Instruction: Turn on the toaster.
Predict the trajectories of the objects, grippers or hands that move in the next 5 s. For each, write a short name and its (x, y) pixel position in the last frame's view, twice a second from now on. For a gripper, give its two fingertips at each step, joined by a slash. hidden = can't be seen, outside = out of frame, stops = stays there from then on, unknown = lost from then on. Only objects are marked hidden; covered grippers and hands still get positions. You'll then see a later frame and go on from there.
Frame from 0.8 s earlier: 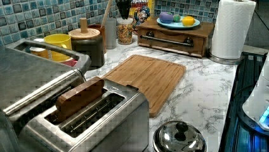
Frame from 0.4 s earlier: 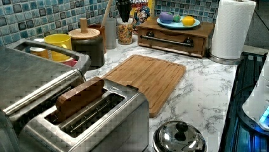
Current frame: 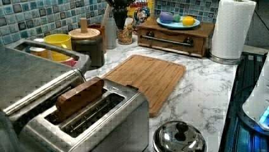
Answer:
brown toast slice: (81, 104) (81, 104) (81, 104) (81, 104) (81, 104) (81, 104) (81, 104) (81, 105) (81, 108) (82, 111) (82, 118)
black robot gripper: (120, 29)/(121, 29) (120, 39)/(122, 38) (121, 48)/(122, 47) (119, 53)/(120, 52) (131, 66)/(133, 65) (132, 75)/(133, 74) (127, 78)/(128, 76) (128, 81)/(129, 80) (129, 88)/(130, 86) (129, 95)/(131, 94) (129, 105)/(130, 103)

